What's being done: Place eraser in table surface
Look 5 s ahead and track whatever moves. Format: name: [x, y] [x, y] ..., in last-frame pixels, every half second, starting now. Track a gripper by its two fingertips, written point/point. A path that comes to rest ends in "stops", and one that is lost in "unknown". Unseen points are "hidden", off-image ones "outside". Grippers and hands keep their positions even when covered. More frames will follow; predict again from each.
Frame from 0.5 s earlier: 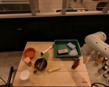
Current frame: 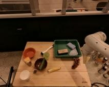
robot's right gripper: [85, 63]/[82, 51] [85, 63]/[82, 51] [85, 63]/[82, 51] [82, 61]/[79, 49] [80, 59]/[77, 48] [79, 58]/[76, 47] [78, 57]/[74, 46] [78, 56]/[74, 46] [77, 55]/[73, 46] [77, 55]/[72, 45] [77, 54]/[71, 45]

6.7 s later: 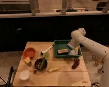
tan and black eraser: [63, 52] [63, 52] [63, 52] [63, 52] [63, 52] [63, 52] [63, 52] [64, 52] [64, 52] [64, 53] [65, 53]
robot's right gripper: [76, 53]/[69, 45] [75, 53]/[68, 45] [73, 53]/[65, 46] [71, 54]/[63, 46] [68, 54]/[61, 47] [67, 55]/[61, 47] [66, 56]/[61, 49] [65, 56]/[61, 50] [64, 54]/[63, 52] [64, 53]/[63, 52] [64, 52]/[64, 51]

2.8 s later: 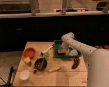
tan and black eraser: [63, 52] [63, 52] [64, 52] [64, 53] [65, 53] [65, 53] [66, 53] [66, 53] [67, 54] [67, 54] [67, 55]
robot's right gripper: [67, 56]/[61, 48] [66, 57]/[61, 49] [64, 55]/[62, 52] [64, 53]/[64, 53] [64, 52]/[64, 52] [65, 53]/[64, 51] [68, 55]/[64, 49] [69, 56]/[65, 49] [70, 55]/[66, 50] [71, 56]/[67, 49] [71, 57]/[66, 49]

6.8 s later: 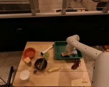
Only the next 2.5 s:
tan and black eraser: [66, 54] [67, 54] [67, 53] [67, 53] [67, 54] [68, 58]
robot's right gripper: [68, 56]/[67, 53] [68, 54]/[67, 53] [68, 53]/[68, 52] [69, 51]/[68, 51] [69, 53]/[69, 52] [69, 58]/[69, 57]

